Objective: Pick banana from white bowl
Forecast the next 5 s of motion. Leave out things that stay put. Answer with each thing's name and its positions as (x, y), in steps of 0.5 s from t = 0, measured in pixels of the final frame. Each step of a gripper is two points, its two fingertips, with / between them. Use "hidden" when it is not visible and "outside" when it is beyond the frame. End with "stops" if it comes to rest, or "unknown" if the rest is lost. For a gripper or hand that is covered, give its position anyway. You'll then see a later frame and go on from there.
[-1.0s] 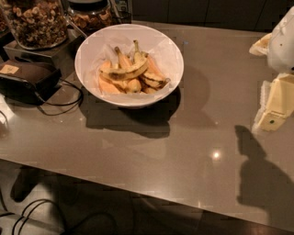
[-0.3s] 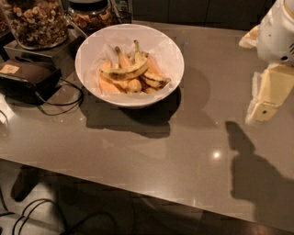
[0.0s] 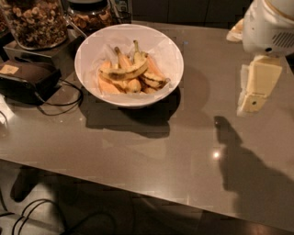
robot gripper: (240, 114)/(228, 38) (228, 103)/(213, 28) (215, 93)/(199, 19) (194, 84)/(171, 10) (184, 78)/(158, 5) (167, 72)/(140, 4) (150, 64)/(121, 3) (141, 69)/(117, 17) (136, 73)/(117, 33) (135, 73)/(119, 42) (136, 73)/(122, 47)

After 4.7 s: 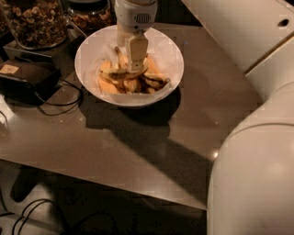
spotted yellow banana: (125, 72) (125, 72) (125, 72) (125, 72) (125, 72) (125, 73) (127, 74) (130, 72) (133, 65) (134, 63) (138, 74)
robot gripper: (135, 73)/(121, 45) (137, 74)/(123, 48) (137, 77)/(125, 52) (137, 80)/(126, 57) (137, 84)/(127, 63) (134, 83)/(128, 67) (135, 82)/(130, 69) (138, 80)/(133, 67) (143, 73)/(137, 61) (147, 74)/(140, 58) (151, 86)/(145, 68)

